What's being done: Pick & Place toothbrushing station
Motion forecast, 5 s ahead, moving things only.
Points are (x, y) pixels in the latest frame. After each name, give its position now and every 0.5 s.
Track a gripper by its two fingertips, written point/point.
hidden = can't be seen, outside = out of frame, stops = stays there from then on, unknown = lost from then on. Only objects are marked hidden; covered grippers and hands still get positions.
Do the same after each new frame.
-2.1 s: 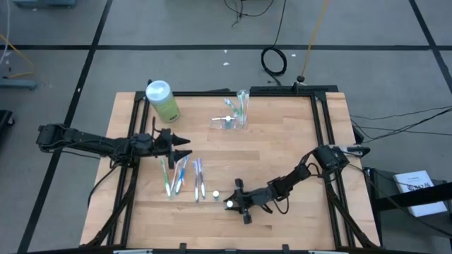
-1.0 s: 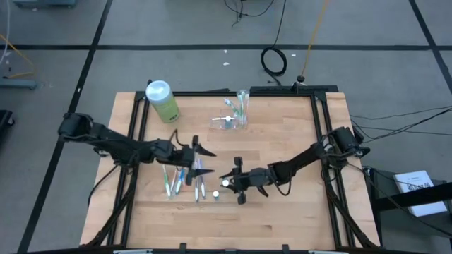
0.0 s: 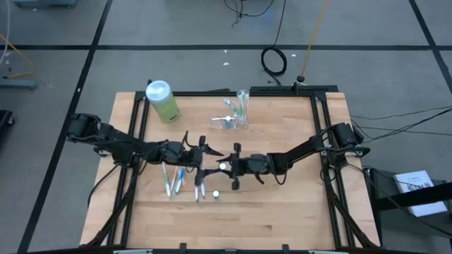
small toothpaste tube with white cap: (222, 168) (222, 168) (222, 167) (223, 166) (221, 157) (219, 140) (220, 122) (222, 108) (226, 109) stops
robot's left gripper: (224, 155)/(223, 170) (224, 161)/(223, 171) (226, 162)/(225, 171) (226, 159)/(226, 167) (225, 157)/(224, 161) (221, 132)/(222, 137) (222, 112)/(223, 116) (224, 101)/(226, 104) (229, 103)/(231, 106) (230, 105)/(231, 108) (227, 106)/(228, 109)
robot's right gripper: (216, 168)/(216, 161) (216, 168)/(216, 161) (216, 168)/(216, 161) (216, 168)/(216, 161) (216, 170)/(217, 160) (227, 176)/(227, 167) (245, 169)/(246, 160) (253, 162)/(254, 153) stops

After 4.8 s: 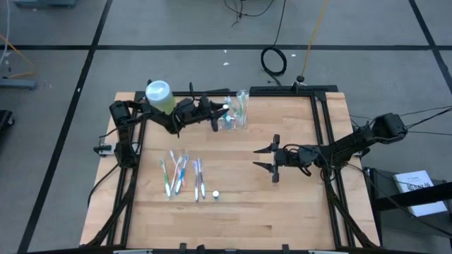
robot's left gripper: (227, 106)/(228, 109) (227, 107)/(228, 110) (228, 110)/(229, 113) (228, 113)/(229, 116) (228, 113)/(229, 116) (226, 109)/(230, 116) (226, 104)/(230, 112) (221, 122)/(222, 133) (215, 166)/(212, 177) (209, 189)/(205, 201) (214, 188)/(212, 200)
robot's right gripper: (253, 161)/(254, 152) (253, 161)/(254, 152) (253, 161)/(254, 152) (253, 161)/(254, 152) (253, 161)/(254, 152) (253, 161)/(254, 152) (253, 161)/(254, 152) (253, 161)/(254, 152) (253, 164)/(253, 155) (246, 172)/(245, 163) (245, 172)/(245, 163)

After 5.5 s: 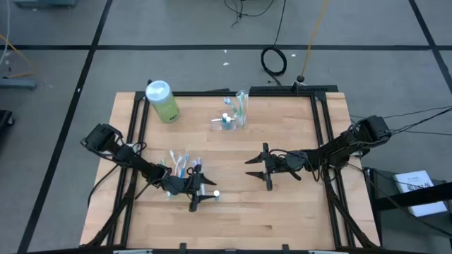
small toothpaste tube with white cap: (216, 195) (216, 195) (216, 195) (216, 195) (216, 195) (216, 195) (216, 195) (216, 196) (216, 180) (217, 137) (222, 111)
robot's left gripper: (217, 185)/(215, 197) (216, 187)/(215, 198) (217, 185)/(216, 196) (217, 187)/(215, 198) (217, 187)/(216, 199) (220, 189)/(218, 201) (220, 188)/(218, 199) (219, 196)/(218, 200) (220, 185)/(219, 190) (214, 130)/(215, 134) (224, 103)/(226, 106)

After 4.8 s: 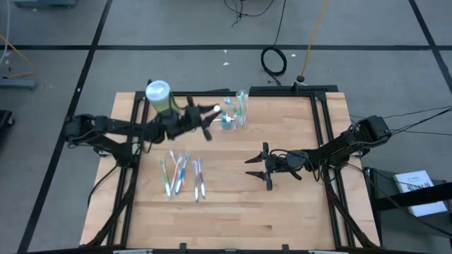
small toothpaste tube with white cap: (220, 111) (226, 112) (231, 113) (231, 114) stops
robot's left gripper: (219, 107)/(221, 111) (229, 103)/(231, 107) (230, 108)/(232, 111) (231, 110)/(233, 113) (231, 110)/(233, 113) (230, 108)/(234, 115) (229, 100)/(233, 108) (220, 112)/(223, 122) (202, 148)/(206, 158) (185, 163)/(190, 173) (174, 157)/(180, 166)
robot's right gripper: (245, 172)/(245, 163) (245, 172)/(245, 163) (245, 172)/(245, 163) (245, 172)/(245, 163) (245, 172)/(245, 162) (245, 172)/(245, 163) (245, 172)/(245, 163) (245, 172)/(245, 163) (245, 172)/(245, 163) (250, 171)/(249, 162) (273, 160)/(272, 151)

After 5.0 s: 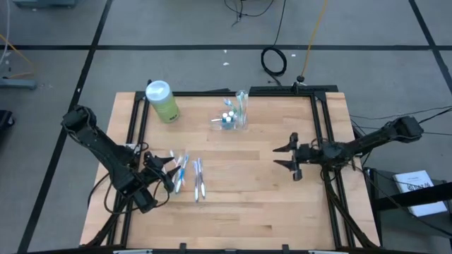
green and white toothbrush: (166, 178) (166, 178) (166, 178) (166, 178) (166, 178) (166, 178) (166, 178) (167, 175) (167, 170) (179, 143) (198, 126)
robot's left gripper: (174, 157)/(180, 166) (174, 160)/(180, 169) (184, 176)/(188, 184) (191, 158)/(197, 165) (162, 166)/(168, 168) (155, 173)/(164, 174) (158, 175)/(167, 176) (161, 176)/(168, 177) (164, 168)/(164, 168) (185, 140)/(185, 140) (206, 127)/(206, 127)
robot's right gripper: (273, 160)/(272, 151) (283, 154)/(283, 145) (285, 145)/(287, 137) stops

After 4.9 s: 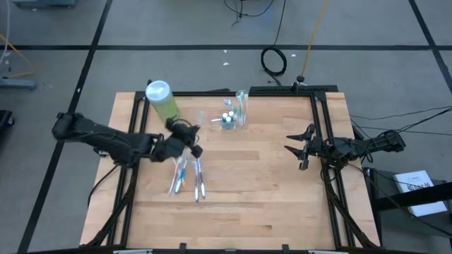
green and white toothbrush: (196, 130) (210, 109) (213, 105) (216, 108) stops
robot's left gripper: (199, 126)/(199, 126) (211, 109)/(211, 109) (215, 103)/(216, 103) (218, 108)/(218, 108) (219, 110)/(219, 110) (216, 106)/(220, 110) (215, 99)/(218, 104) (205, 116)/(208, 121) (192, 156)/(194, 162) (176, 159)/(181, 163) (171, 173)/(176, 176)

